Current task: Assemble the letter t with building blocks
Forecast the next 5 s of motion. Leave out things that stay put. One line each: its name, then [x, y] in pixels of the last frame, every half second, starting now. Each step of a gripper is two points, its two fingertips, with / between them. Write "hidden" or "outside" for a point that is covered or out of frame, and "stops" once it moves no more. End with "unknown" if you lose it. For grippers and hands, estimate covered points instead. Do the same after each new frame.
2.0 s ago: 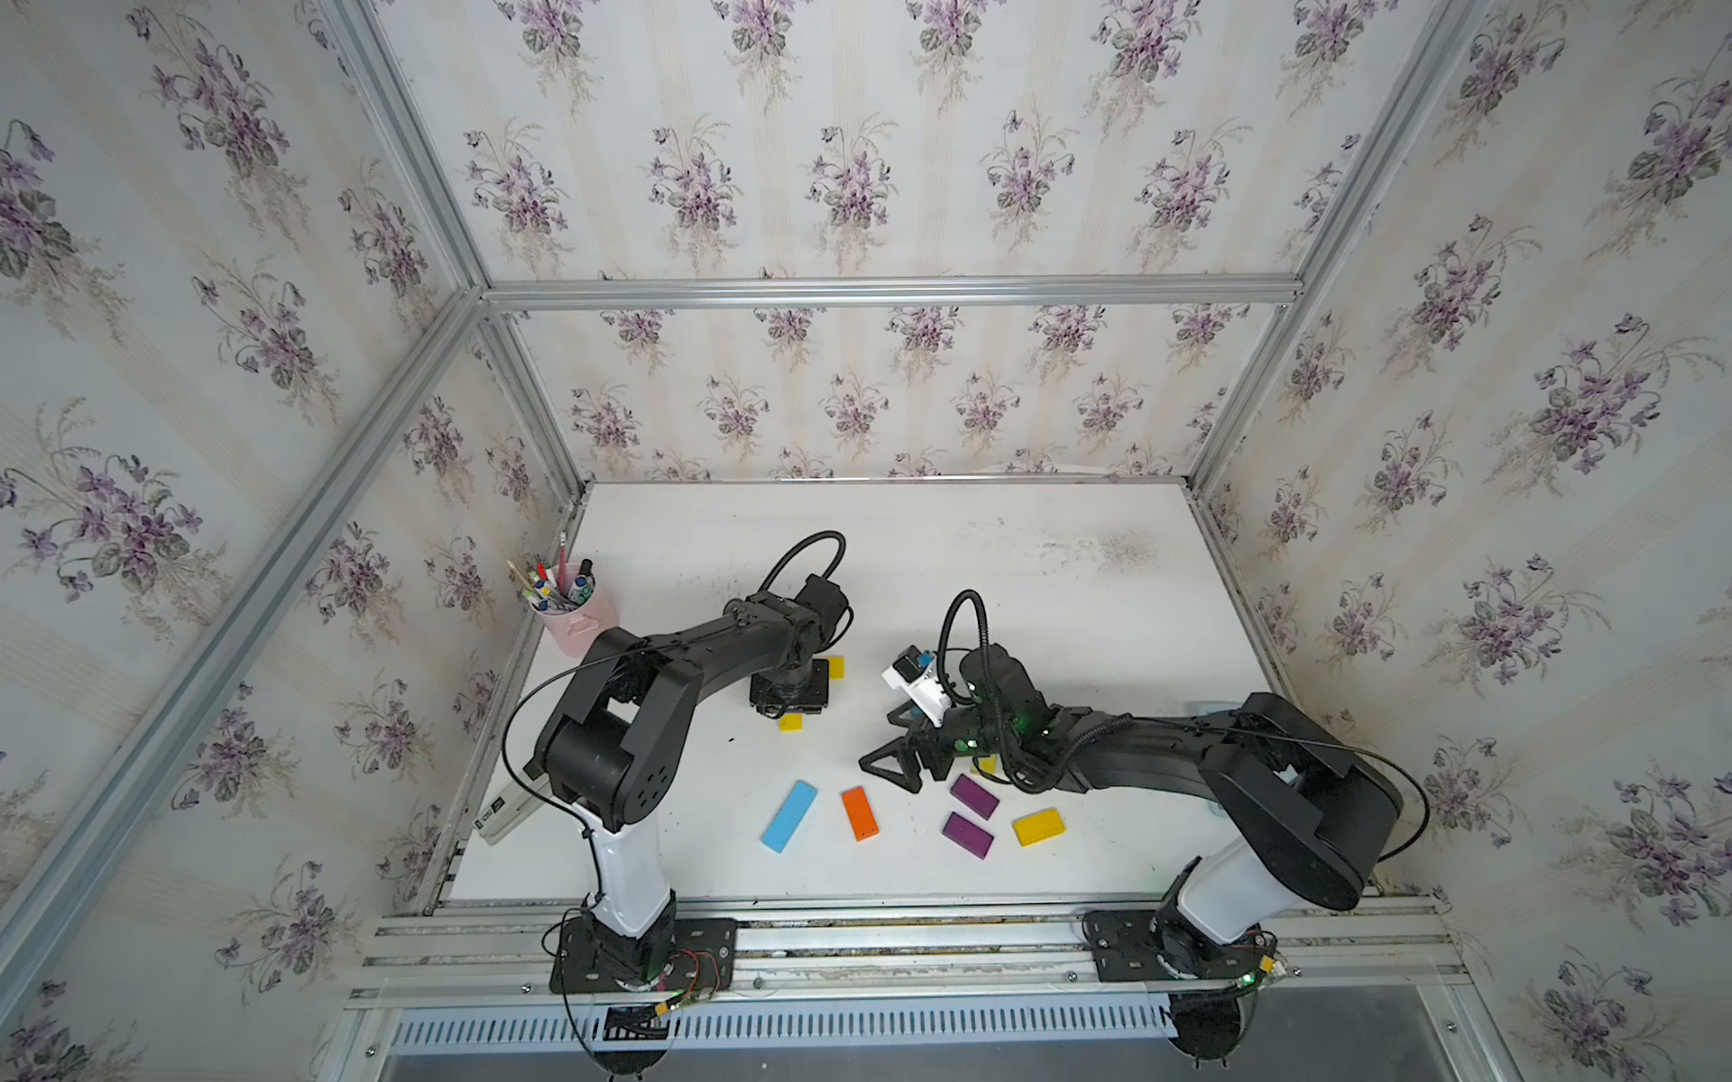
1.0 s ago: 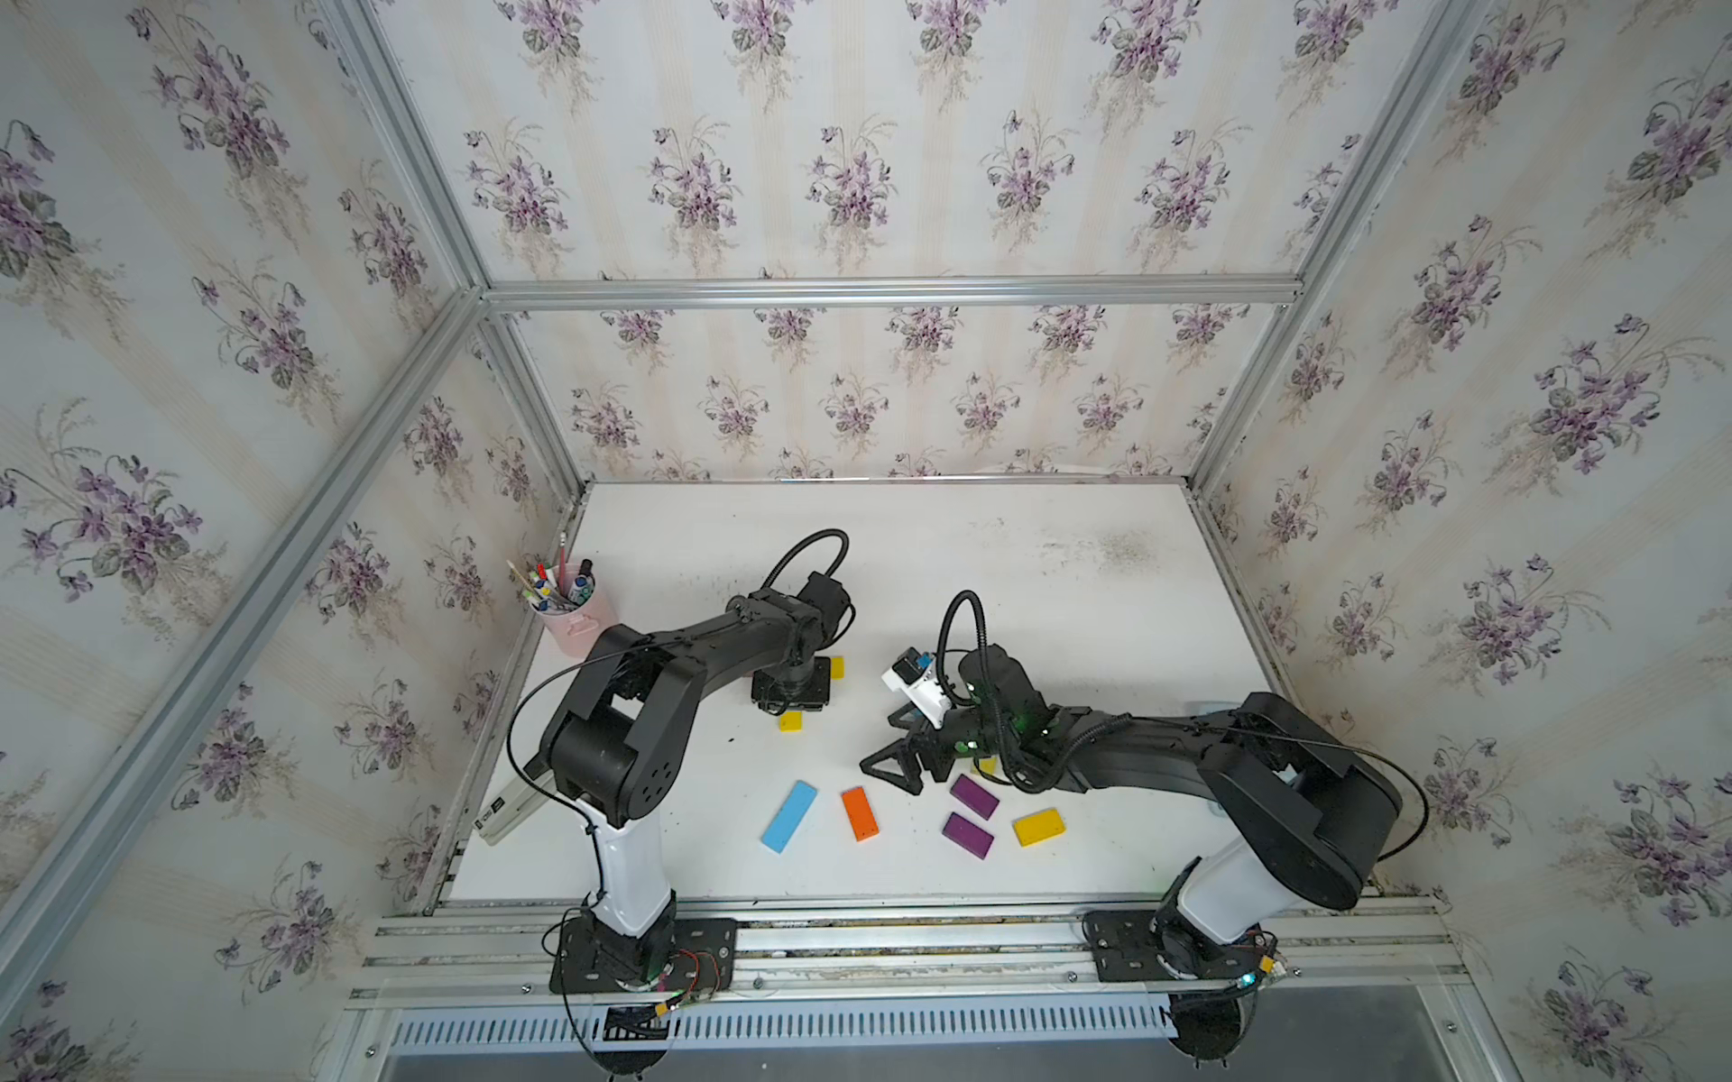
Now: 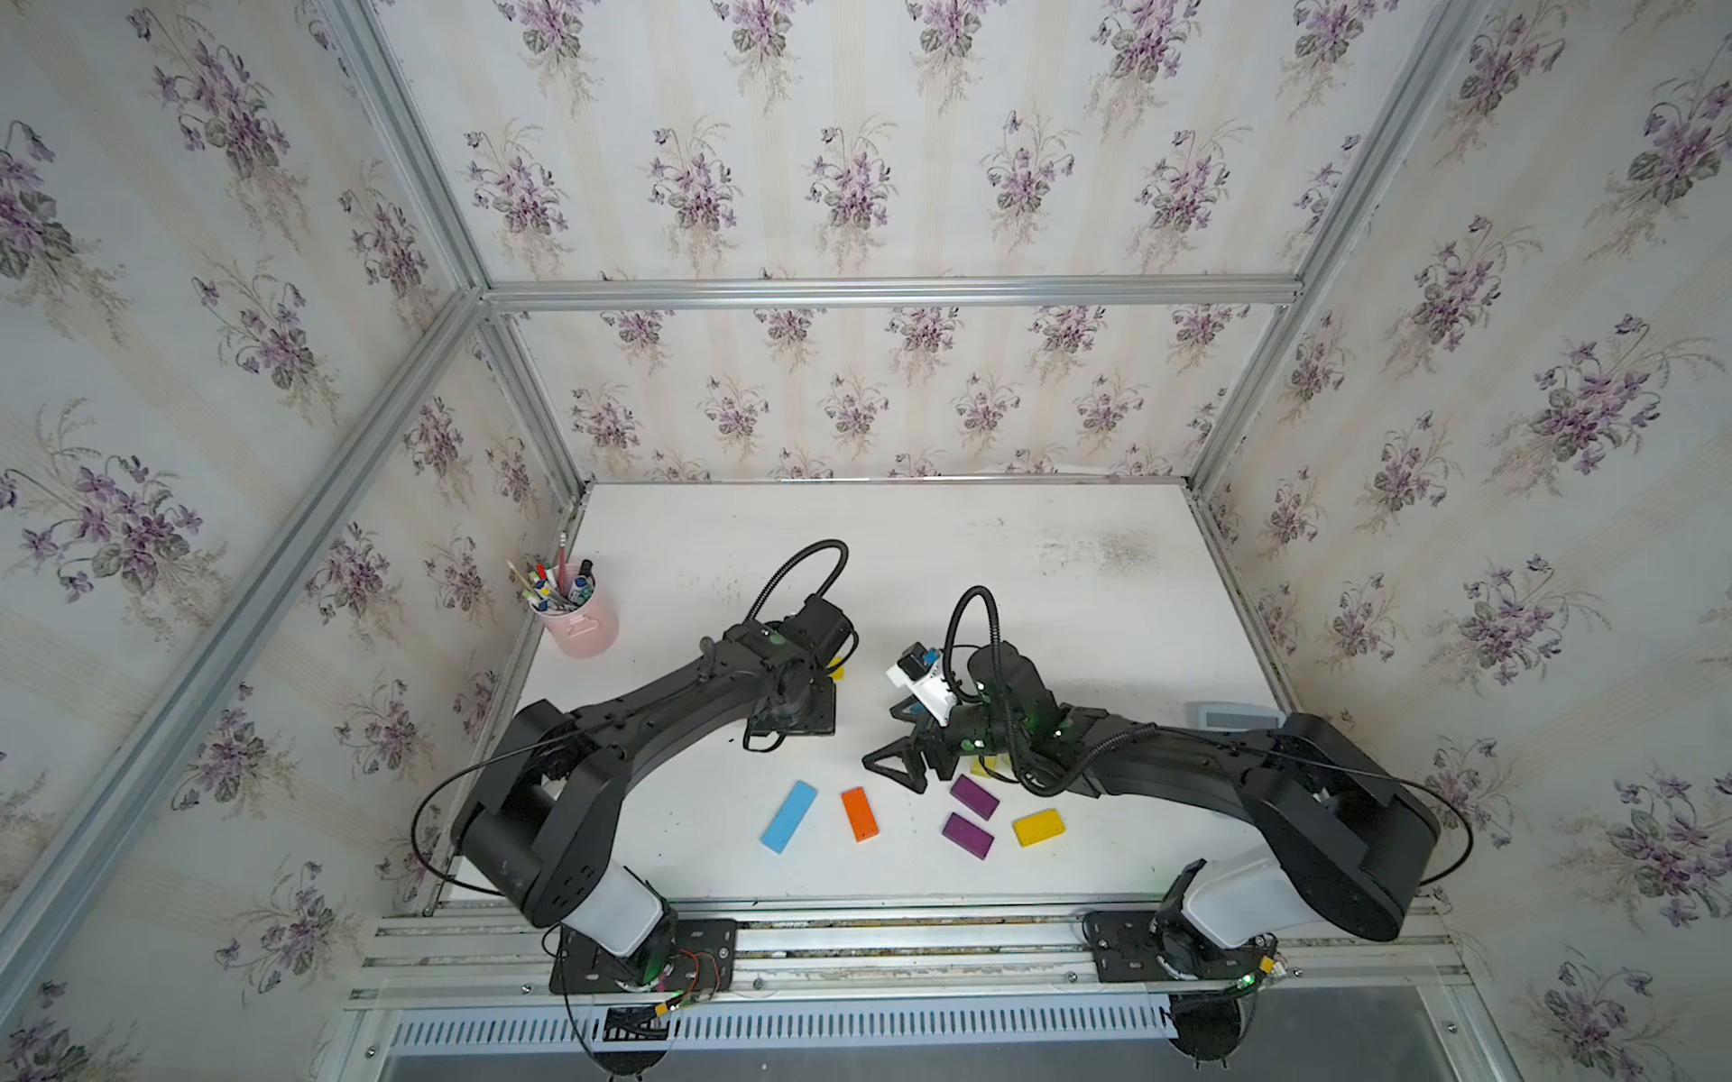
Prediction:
orange block: [861, 811] [861, 811] [861, 811] [861, 811] [856, 774] [783, 773] [747, 793] [791, 787] [799, 774] [791, 764] [792, 757]
robot's left gripper: [778, 722]/[822, 721] [823, 789]/[866, 785] [841, 815]/[880, 808] [849, 816]/[873, 811] [855, 780]/[875, 779] [765, 764]/[786, 764] [732, 796]/[753, 794] [781, 793]/[802, 794] [782, 777]/[802, 777] [777, 765]/[797, 765] [783, 758]/[803, 758]
robot's right gripper: [864, 763]/[890, 715] [908, 837]/[929, 773] [928, 848]/[947, 780] [926, 850]/[945, 782] [921, 837]/[944, 774] [898, 763]/[926, 719] [886, 781]/[910, 738] stops

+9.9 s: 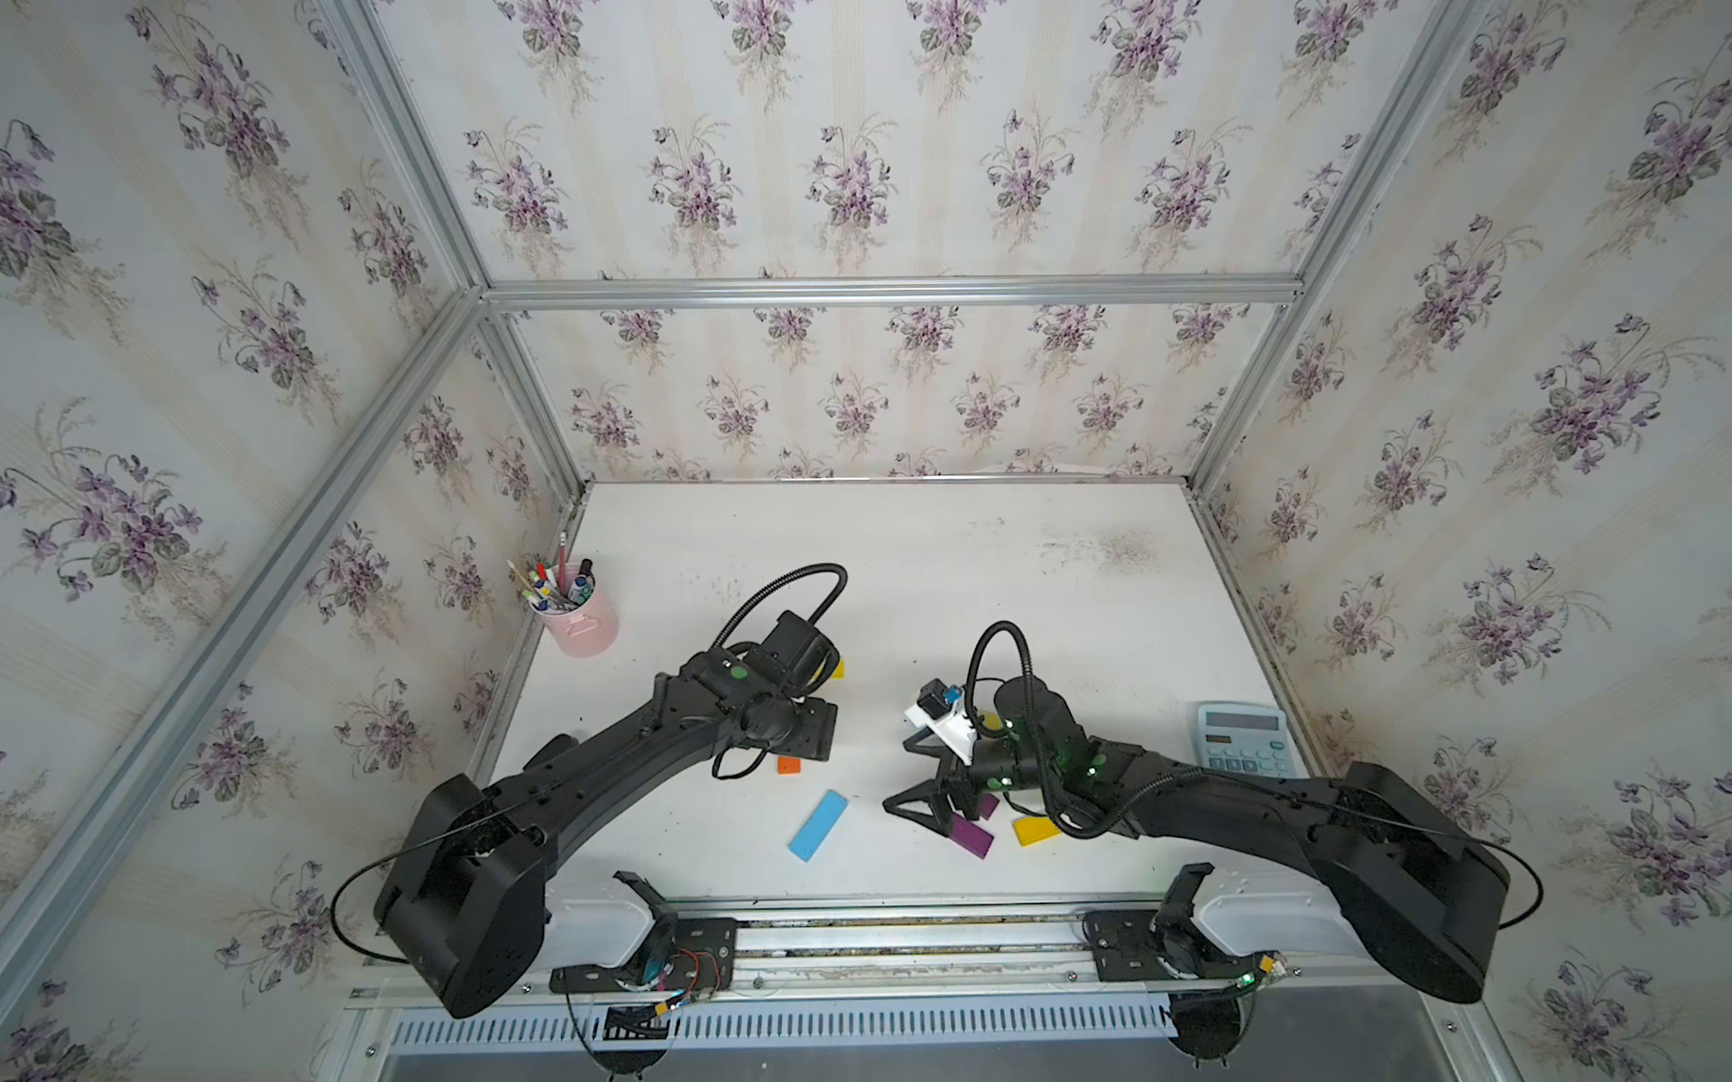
light blue block: [817, 825] [817, 825] [817, 825] [817, 825] [823, 814] [834, 769] [844, 736] [855, 747] [848, 752] stops
robot's left gripper: [773, 731]/[827, 739] [807, 785]/[854, 809] [797, 814]/[842, 837] [802, 815]/[839, 834] [812, 818]/[831, 827] [825, 745]/[843, 755] [847, 731]/[857, 748] [859, 736]/[861, 756] [850, 748]/[851, 767] stops
robot's right gripper: [885, 806]/[904, 749] [921, 857]/[935, 789] [924, 863]/[936, 793] [924, 866]/[933, 795] [923, 868]/[933, 796] [917, 846]/[930, 779] [924, 781]/[948, 731] [929, 796]/[953, 745] stops

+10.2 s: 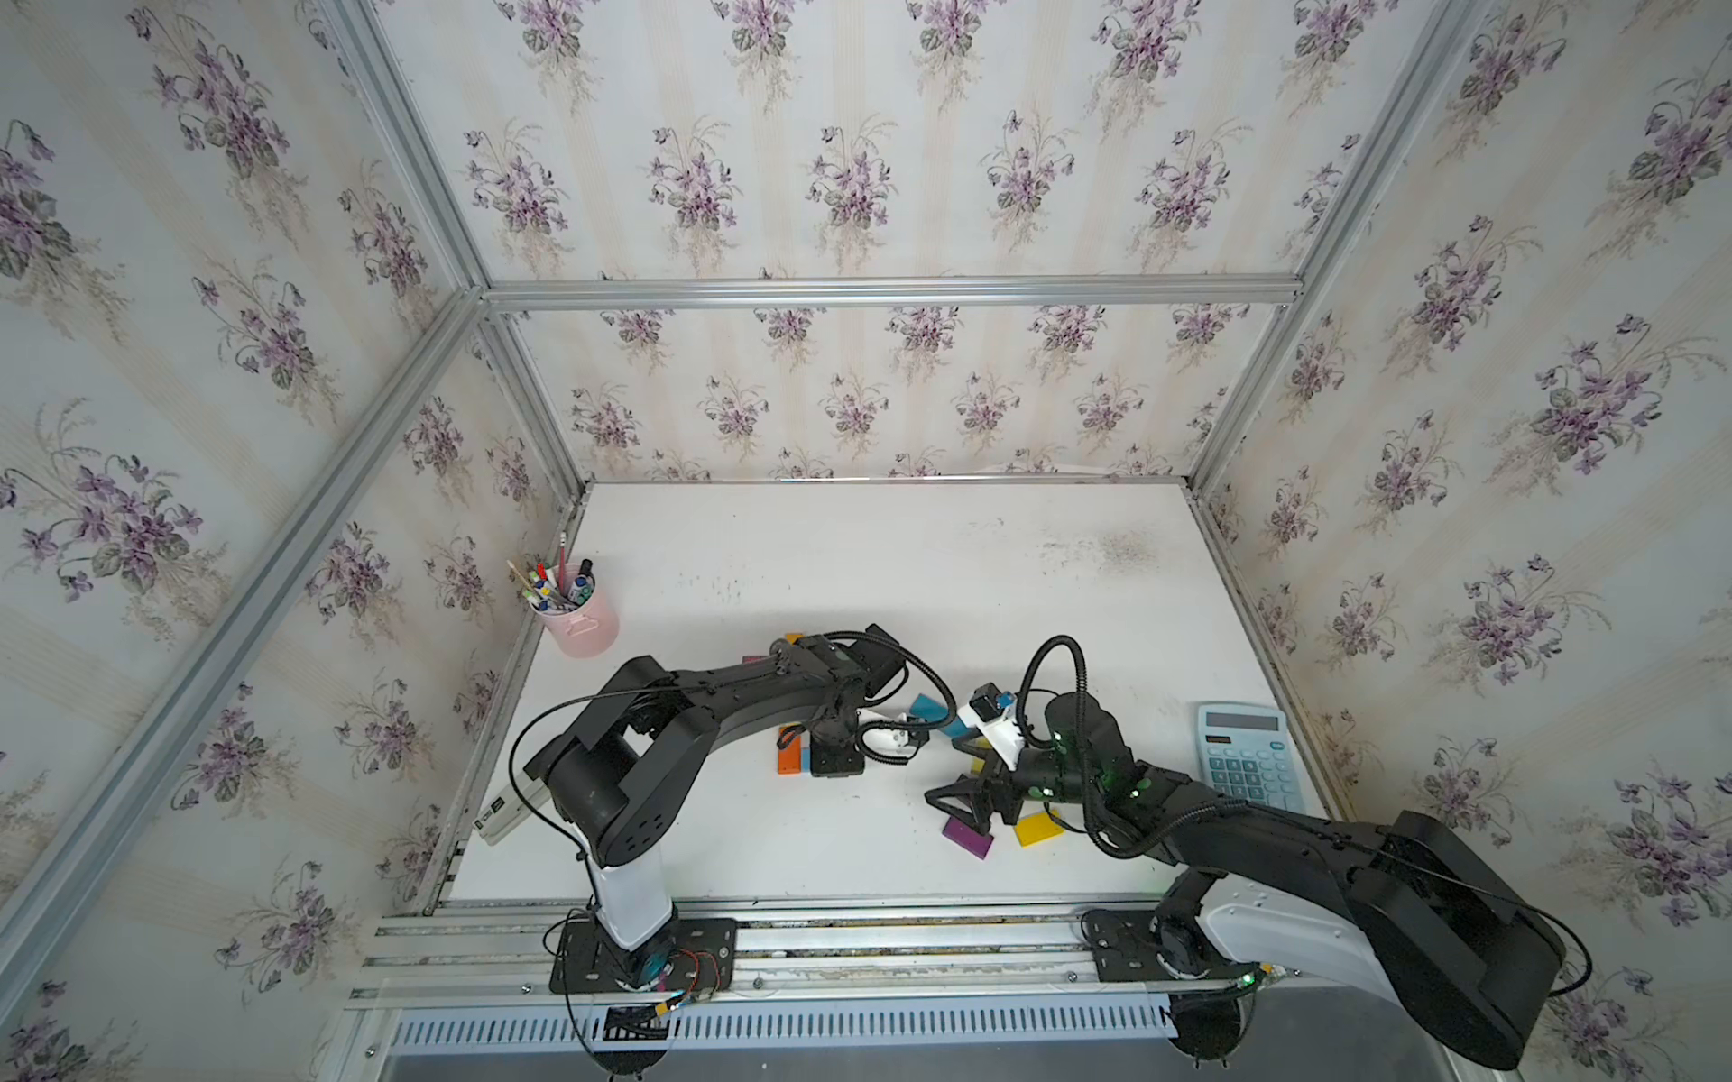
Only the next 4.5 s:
robot's left gripper: [841, 752]/[842, 776] [841, 751]/[841, 777] [840, 752]/[840, 777] [839, 755]/[839, 777] [839, 748]/[839, 779] [838, 742]/[838, 777] [842, 695]/[853, 751] [821, 656]/[874, 708] [784, 675]/[845, 694] [811, 679]/[860, 676]
robot's right gripper: [927, 796]/[953, 745] [927, 797]/[952, 747] [927, 798]/[951, 747] [927, 799]/[950, 748] [926, 798]/[950, 747] [925, 798]/[949, 746] [927, 788]/[954, 739] [932, 730]/[972, 693] [917, 686]/[941, 667] [922, 712]/[939, 694]

